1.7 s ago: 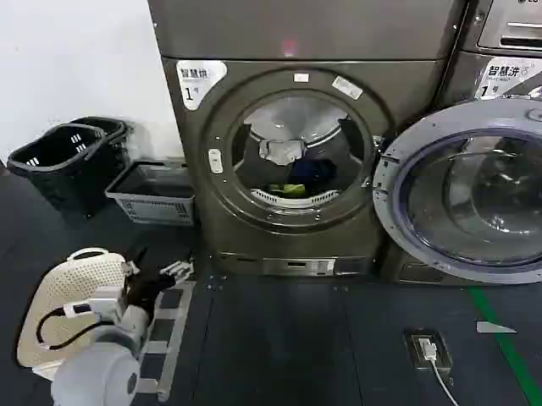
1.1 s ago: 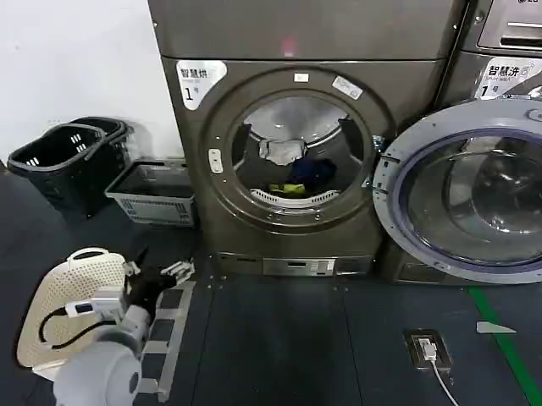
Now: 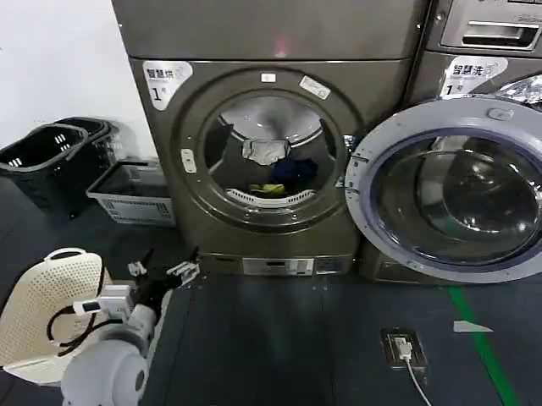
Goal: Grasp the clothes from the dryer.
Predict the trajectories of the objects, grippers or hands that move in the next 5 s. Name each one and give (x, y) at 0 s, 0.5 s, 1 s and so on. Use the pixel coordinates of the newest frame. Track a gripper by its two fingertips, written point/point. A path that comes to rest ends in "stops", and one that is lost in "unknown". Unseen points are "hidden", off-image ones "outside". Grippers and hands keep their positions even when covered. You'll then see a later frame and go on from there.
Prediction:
yellow cloth: (267, 189) (255, 189) (244, 189) (235, 189) (234, 190) (233, 196) (233, 205) (234, 213) (232, 223) (231, 234) (228, 245)
robot's left gripper: (154, 245)/(188, 244) (157, 248)/(191, 248) (159, 249)/(192, 249) (161, 250)/(195, 251) stops

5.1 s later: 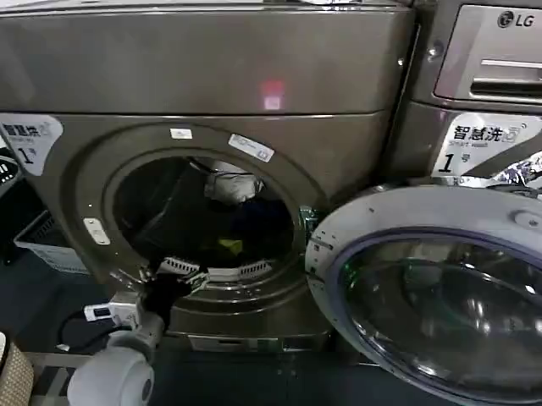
yellow cloth: (228, 247) (226, 257) (223, 268) (221, 274) (220, 274) (220, 274) (223, 273) (224, 270) (220, 257) (216, 244) (213, 236)
robot's left gripper: (163, 252)/(196, 253) (163, 245)/(193, 256) (193, 231)/(207, 256) (213, 234)/(213, 261) (216, 242)/(212, 269) (225, 256)/(221, 282) (224, 278)/(224, 278) (234, 280)/(234, 280) (246, 239)/(246, 239) (214, 191)/(214, 191) (194, 193)/(194, 193)

